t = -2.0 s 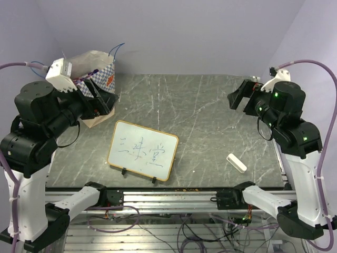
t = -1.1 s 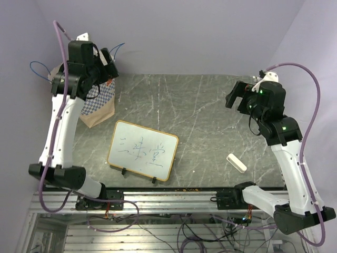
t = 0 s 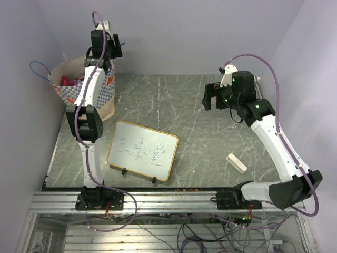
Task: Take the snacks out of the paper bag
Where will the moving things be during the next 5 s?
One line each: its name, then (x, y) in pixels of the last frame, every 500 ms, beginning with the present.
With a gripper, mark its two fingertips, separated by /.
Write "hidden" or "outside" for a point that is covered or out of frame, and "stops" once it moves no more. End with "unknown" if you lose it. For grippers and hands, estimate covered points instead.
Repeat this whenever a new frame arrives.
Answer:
checkered paper bag: (87, 87) (87, 87) (103, 84) (138, 90) (154, 91) (154, 90) (154, 90) (155, 89) (159, 90) (168, 97) (172, 99)
purple Fox's candy packet: (79, 81) (79, 81) hidden hidden (157, 85) (157, 85) (157, 85) (159, 85) (165, 88) (174, 97) (178, 100)
large red and white snack bag: (70, 85) (70, 84) (90, 75) hidden (148, 82) (146, 81) (147, 81) (148, 80) (154, 81) (165, 89) (171, 91)
orange snack packet: hidden hidden hidden hidden hidden (136, 80) (136, 80) hidden (144, 76) hidden hidden
robot's left gripper: (106, 51)/(121, 49) (122, 52)/(124, 52) (150, 65)/(152, 64) (182, 75)/(184, 74) (164, 59)/(180, 58) (110, 56)/(122, 46) (123, 59)/(130, 53) (128, 42)/(129, 41) (154, 42)/(155, 41) (185, 65)/(186, 64) (189, 63)/(190, 62)
robot's right gripper: (202, 101)/(221, 97) (202, 100)/(221, 96) (201, 100)/(220, 95) (201, 98)/(220, 95) (200, 92)/(220, 92) (196, 78)/(212, 86) (190, 82)/(199, 90) (188, 88)/(188, 88) (185, 105)/(186, 105) (196, 126)/(197, 126) (199, 127)/(199, 127)

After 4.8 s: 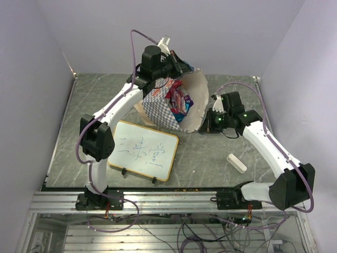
checkered paper bag: (174, 101) (168, 95) (159, 89) (148, 84) (150, 91) (157, 99) (157, 100) (156, 100) (156, 100) stops
purple Fox's candy packet: (179, 101) (177, 98) (170, 92) (158, 87) (160, 94) (165, 101) (165, 102) (165, 102) (165, 102) (166, 101) (171, 97)
large red and white snack bag: (173, 93) (169, 88) (161, 83) (150, 79) (153, 83) (158, 89) (157, 90) (156, 90) (156, 90) stops
orange snack packet: hidden (160, 80) (154, 76) (144, 71) (148, 75) (154, 81) (153, 81) (153, 82) (152, 82) (152, 82) hidden
robot's left gripper: (193, 69)/(194, 68) (172, 48)/(173, 47) (147, 35)/(148, 34) (141, 27)/(141, 26) (166, 47)/(167, 46) (169, 57)/(170, 56) (167, 61)/(168, 60) (165, 64)/(166, 62) (165, 67)/(166, 65) (164, 65)/(165, 64) (160, 64)/(162, 63)
robot's right gripper: (199, 131)/(200, 131) (195, 114)/(196, 114) (172, 89)/(173, 89) (158, 90)/(158, 90) (172, 117)/(173, 117) (189, 122)/(205, 122) (175, 100)/(193, 98) (157, 100)/(170, 100) (157, 102)/(164, 102) (160, 99)/(161, 99) (169, 92)/(170, 92)

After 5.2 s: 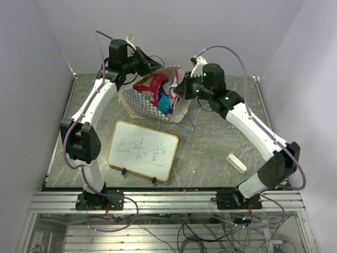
checkered paper bag: (156, 95) (156, 95) (156, 95) (157, 99) (158, 101) (158, 102) (158, 103) (157, 103) (156, 102) (155, 101) (156, 99)
purple Fox's candy packet: (173, 93) (219, 88) (241, 127) (224, 126) stops
large red and white snack bag: (151, 89) (151, 89) (151, 89) (153, 92) (154, 93) (154, 94) (155, 95) (154, 95) (154, 95) (155, 95) (162, 93)
robot's left gripper: (161, 66)/(162, 65) (161, 67)/(162, 66) (160, 69)/(162, 67) (162, 72)/(163, 71) (164, 74)/(165, 73) (164, 76)/(166, 75) (164, 74)/(166, 72) (166, 75)/(167, 74) (165, 73)/(167, 72) (160, 73)/(162, 72) (151, 71)/(153, 70)
robot's right gripper: (174, 90)/(175, 90) (219, 87)/(220, 87) (241, 119)/(242, 119) (214, 113)/(219, 113) (208, 114)/(222, 115) (184, 103)/(195, 102) (167, 96)/(177, 97) (161, 93)/(171, 96) (154, 86)/(164, 90) (154, 86)/(155, 87) (159, 82)/(159, 82)

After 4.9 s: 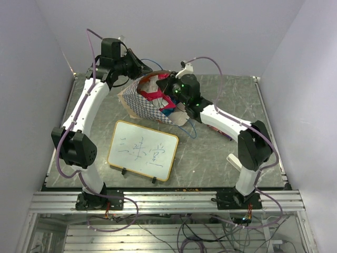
large red and white snack bag: (158, 93) (177, 91) (212, 93) (222, 109) (219, 122) (221, 123) (222, 122) (223, 122) (223, 122) (222, 125) (222, 126)
robot's left gripper: (151, 71)/(153, 69) (152, 72)/(153, 71) (151, 74)/(152, 72) (151, 74)/(152, 73) (151, 74)/(152, 73) (151, 74)/(152, 73) (151, 76)/(153, 74) (155, 74)/(156, 73) (158, 76)/(160, 74) (159, 76)/(160, 75) (164, 79)/(166, 78)
robot's right gripper: (157, 82)/(158, 82) (175, 77)/(175, 77) (215, 77)/(216, 77) (223, 91)/(224, 92) (236, 114)/(236, 115) (239, 118)/(240, 119) (241, 120)/(247, 124) (238, 110)/(247, 116) (232, 101)/(244, 106) (209, 115)/(216, 121) (213, 121)/(219, 127)

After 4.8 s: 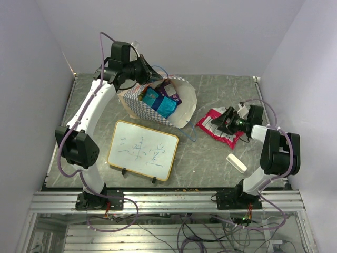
orange snack packet: (151, 87) hidden hidden hidden hidden hidden hidden hidden (158, 92) (164, 99) (187, 105)
robot's left gripper: (162, 78)/(163, 77) (165, 81)/(167, 80) (167, 80)/(168, 79) (166, 78)/(168, 77) (167, 77)/(168, 76) (167, 76)/(169, 75) (167, 78)/(168, 77) (159, 78)/(161, 76) (154, 75)/(155, 73) (152, 75)/(153, 74) (150, 76)/(152, 74)
robot's right gripper: (212, 122)/(218, 128) (212, 110)/(221, 115) (185, 112)/(196, 111) (164, 110)/(176, 105) (157, 107)/(167, 94) (154, 94)/(160, 80) (152, 90)/(155, 82) (159, 91)/(160, 91) (161, 88)/(161, 88) (173, 90)/(173, 90) (195, 100)/(196, 100)

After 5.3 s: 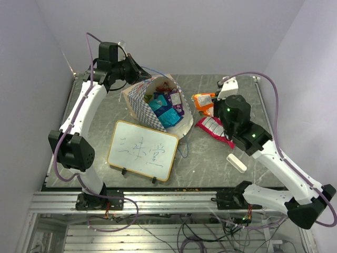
orange snack packet: (206, 103) (223, 107) (223, 119) (231, 124) (232, 122) (232, 122) (234, 121) (233, 121) (232, 120) stops
robot's left gripper: (149, 76)/(150, 75) (148, 77)/(150, 76) (149, 79)/(150, 77) (150, 81)/(151, 79) (153, 81)/(155, 80) (159, 82)/(160, 81) (161, 80)/(163, 79) (167, 77)/(168, 76) (171, 80)/(172, 79) stops
robot's right gripper: (217, 98)/(218, 98) (228, 103)/(229, 103) (235, 121)/(235, 121) (241, 128)/(243, 129) (238, 105)/(252, 112) (181, 119)/(192, 109) (167, 117)/(173, 113) (175, 117)/(182, 119) (183, 111)/(191, 114) (178, 117)/(184, 120) (176, 111)/(180, 113)

